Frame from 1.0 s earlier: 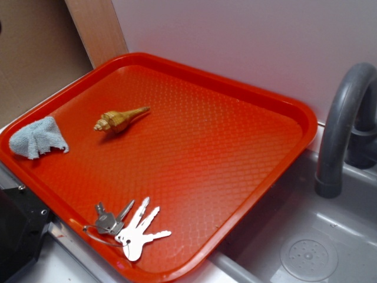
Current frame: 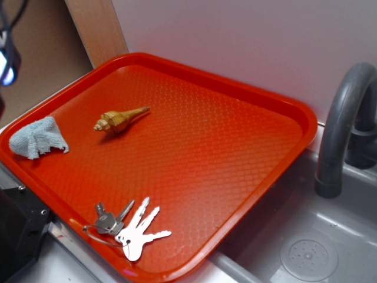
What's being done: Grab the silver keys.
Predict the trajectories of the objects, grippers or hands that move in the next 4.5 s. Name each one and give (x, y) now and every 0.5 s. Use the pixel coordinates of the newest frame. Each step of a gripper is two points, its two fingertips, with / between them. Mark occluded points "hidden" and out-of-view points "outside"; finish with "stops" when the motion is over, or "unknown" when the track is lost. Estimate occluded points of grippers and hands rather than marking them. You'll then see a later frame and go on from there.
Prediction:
silver keys on a wire ring: (128, 229) (128, 229) (128, 229) (128, 229) (128, 229) (128, 229) (128, 229) (121, 210) (108, 180) (141, 110)
robot's right gripper: (14, 80)/outside (38, 143)/outside (40, 144)/outside (118, 194)/(79, 245) (126, 221)/(74, 267) (120, 225)/(73, 270) (123, 236)/(94, 268) (102, 230)/(87, 245) (98, 158)/(89, 172) (114, 71)/(116, 80)

